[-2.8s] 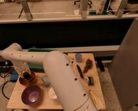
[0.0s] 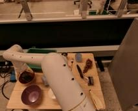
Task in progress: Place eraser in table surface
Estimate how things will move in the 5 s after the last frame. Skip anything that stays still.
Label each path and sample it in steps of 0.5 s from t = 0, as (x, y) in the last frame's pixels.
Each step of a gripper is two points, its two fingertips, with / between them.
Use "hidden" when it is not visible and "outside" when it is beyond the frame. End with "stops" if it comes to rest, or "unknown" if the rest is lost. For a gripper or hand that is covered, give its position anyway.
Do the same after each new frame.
black eraser: (27, 77) (27, 77) (27, 77) (27, 77) (27, 77) (27, 77) (26, 74) (29, 71) (34, 70) (37, 70) (41, 71)
robot's right gripper: (31, 74)/(18, 82) (30, 75)/(19, 81) (30, 75)/(19, 81) (31, 76)/(21, 81) (30, 78)/(24, 81) (26, 78)/(25, 79) (25, 74)/(24, 75) (28, 70)/(25, 71) (35, 68)/(31, 69) (39, 69)/(35, 70) (43, 69)/(36, 71)

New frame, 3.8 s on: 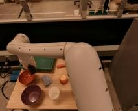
black eraser: (32, 69) (36, 70) (39, 71) (43, 72) (46, 72) (50, 73) (54, 74) (57, 75) (59, 75) (58, 76) (56, 76)
robot's right gripper: (32, 68)/(29, 70) (37, 69)/(34, 70) (41, 69)/(37, 70) (46, 69)/(41, 70) (48, 68)/(47, 68) (52, 69)/(51, 69) (55, 71)/(54, 71) (56, 73)/(55, 73) (58, 73)/(57, 73) (57, 74)/(56, 74) (55, 75)/(54, 75)

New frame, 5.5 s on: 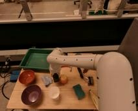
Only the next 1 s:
robot's right gripper: (55, 76)/(54, 76) (55, 77)/(53, 77) (59, 76)/(49, 78)

